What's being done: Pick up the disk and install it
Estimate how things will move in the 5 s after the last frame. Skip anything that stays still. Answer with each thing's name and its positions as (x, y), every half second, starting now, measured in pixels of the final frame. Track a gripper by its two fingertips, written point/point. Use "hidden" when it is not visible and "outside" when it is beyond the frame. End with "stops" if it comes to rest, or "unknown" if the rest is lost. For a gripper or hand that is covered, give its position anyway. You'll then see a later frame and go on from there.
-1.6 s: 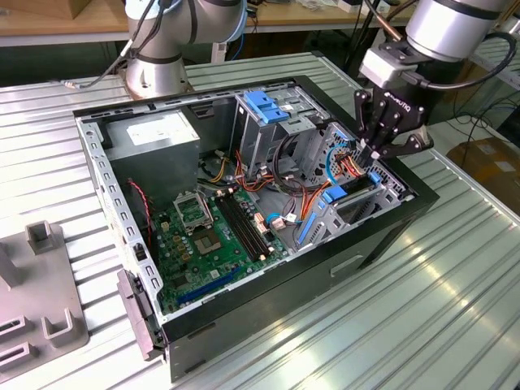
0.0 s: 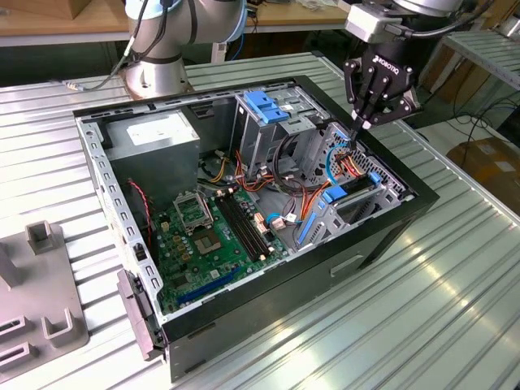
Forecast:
gripper: (358, 136)/(358, 136) (357, 136)/(358, 136) (357, 136)/(358, 136) (357, 136)/(358, 136) (350, 131)/(362, 140) (346, 131)/(358, 140) (347, 134)/(359, 143) (351, 140)/(354, 142) stops

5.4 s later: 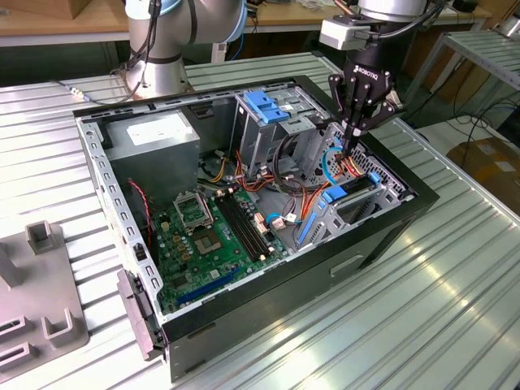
gripper: (351, 145)/(352, 145) (351, 145)/(351, 145) (351, 146)/(355, 148) (351, 149)/(355, 151) (351, 150)/(354, 151) (349, 151)/(355, 155) (347, 152)/(356, 158) (351, 155)/(353, 156) (353, 157)/(356, 159) (354, 160)/(357, 162) (355, 164)/(358, 166)

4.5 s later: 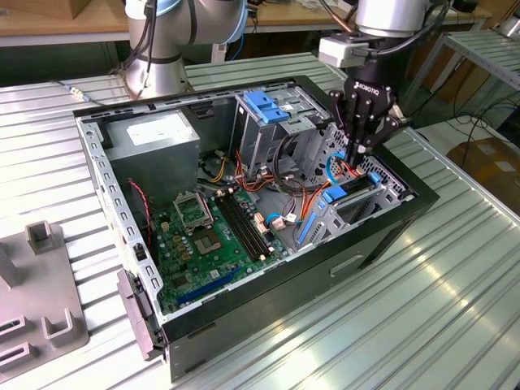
gripper: (354, 160)/(357, 162) (355, 164)/(358, 166) (356, 168)/(359, 170) (356, 172)/(359, 174) (356, 172)/(359, 174) (355, 174)/(358, 176) stops

